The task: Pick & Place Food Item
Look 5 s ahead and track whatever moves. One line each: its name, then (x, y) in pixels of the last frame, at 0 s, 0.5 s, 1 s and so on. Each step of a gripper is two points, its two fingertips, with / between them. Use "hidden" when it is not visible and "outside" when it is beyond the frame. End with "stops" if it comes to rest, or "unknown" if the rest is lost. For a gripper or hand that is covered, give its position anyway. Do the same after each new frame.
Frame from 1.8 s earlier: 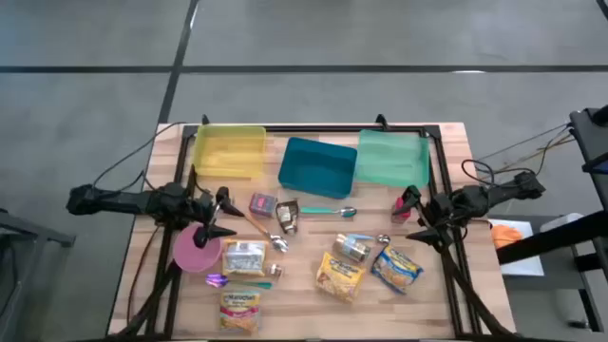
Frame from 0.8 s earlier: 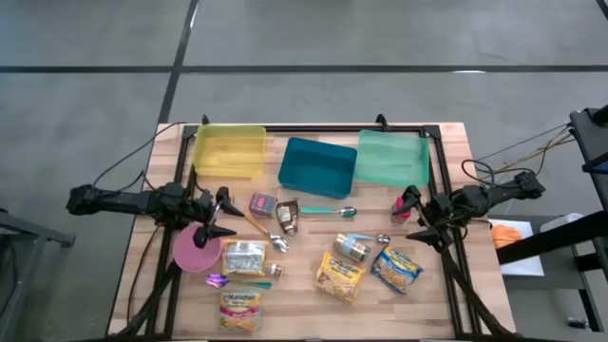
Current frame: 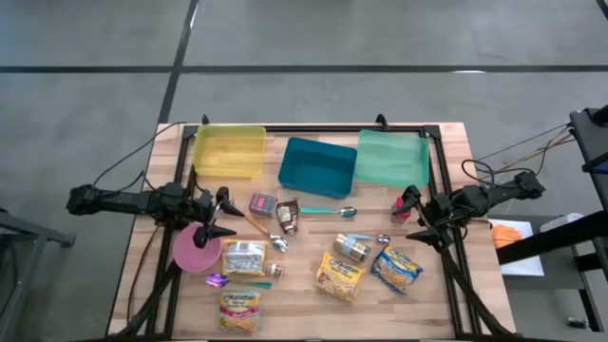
robot's left gripper: (244, 218)/(237, 235) (244, 218)/(237, 235) (245, 213)/(238, 225) (245, 202)/(240, 202) (238, 183)/(232, 189) (252, 170)/(250, 180) (243, 169)/(247, 179) (236, 167)/(239, 178) (237, 171)/(239, 183) stops
robot's right gripper: (405, 237)/(392, 215) (405, 236)/(392, 215) (405, 236)/(392, 215) (405, 236)/(392, 215) (416, 227)/(402, 206) (427, 210)/(411, 191) (424, 194)/(417, 186) (405, 182)/(406, 180) (390, 188)/(394, 178) (380, 186)/(393, 180) (373, 193)/(388, 187)

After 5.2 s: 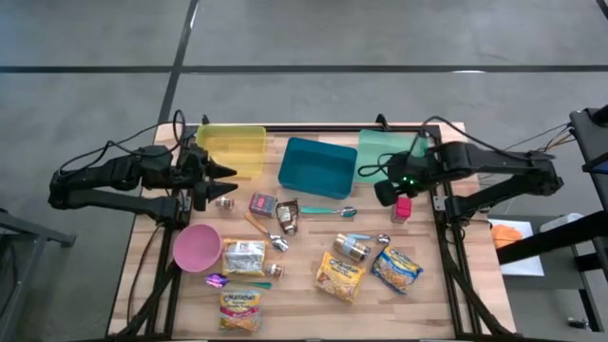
pink-capped spice bottle: (401, 210) (401, 210) (401, 210) (400, 210) (398, 208) (406, 170) (420, 148) (416, 152) (405, 153) (392, 155) (382, 158)
robot's right gripper: (381, 197)/(399, 191) (395, 198)/(417, 196) (393, 207)/(414, 207) (392, 210)/(409, 211) (391, 209)/(403, 208) (396, 167)/(409, 165) (413, 147)/(425, 147) (409, 152)/(421, 151) (403, 150)/(415, 150) (382, 154)/(393, 153) (375, 156)/(386, 154)

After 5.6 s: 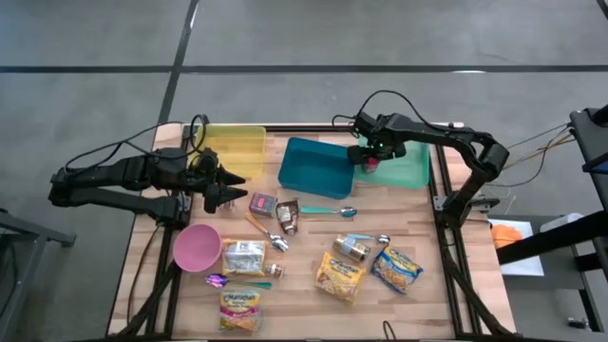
robot's right gripper: (364, 162)/(375, 160) (360, 164)/(374, 162) (359, 164)/(377, 160) (370, 173)/(385, 164) (388, 222)/(389, 209) (386, 251)/(382, 238) (385, 260)/(379, 248) (386, 259)/(379, 248) (383, 254)/(383, 254) stops

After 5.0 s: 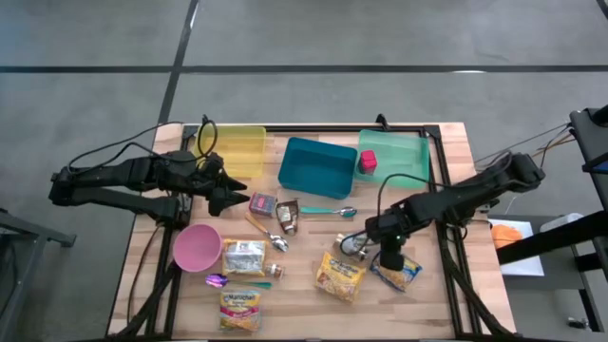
blue snack bag: (395, 268) (394, 267) (390, 264) (390, 261) (393, 257) (395, 254) (392, 244) (376, 221) (352, 183) (335, 166) (334, 173)
robot's right gripper: (384, 253)/(384, 251) (381, 256)/(391, 242) (374, 251)/(392, 240) (375, 249)/(390, 241) (379, 247)/(382, 245) (384, 242)/(385, 242) (385, 232)/(385, 232) (375, 202)/(375, 202) (355, 151)/(355, 151) (324, 150)/(324, 149) (318, 164)/(318, 163)

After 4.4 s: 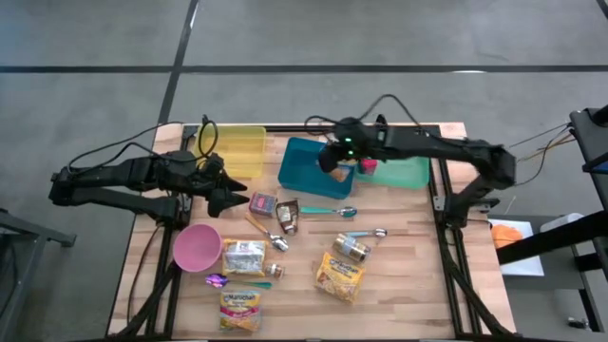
blue snack bag: (335, 164) (333, 172) (335, 177) (334, 179) stops
robot's right gripper: (327, 148)/(327, 148) (317, 162)/(318, 162) (320, 172)/(320, 171) (320, 174)/(320, 174) (316, 180)/(324, 173) (319, 177)/(329, 167) (344, 211)/(351, 196) (356, 247)/(362, 232) (348, 258)/(355, 243) stops

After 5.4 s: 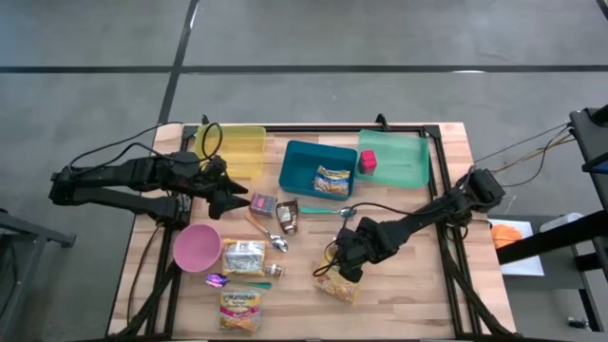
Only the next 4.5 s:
clear jar with silver lid: hidden hidden hidden hidden hidden (351, 248) (351, 246) (351, 243) (345, 242) (329, 221)
robot's right gripper: (346, 259)/(352, 244) (345, 260)/(351, 246) (344, 261)/(352, 246) (345, 265)/(357, 245) (346, 261)/(359, 242) (351, 253)/(364, 235) (352, 254)/(362, 233) (354, 251)/(359, 235) (348, 253)/(353, 237) (331, 237)/(339, 221)

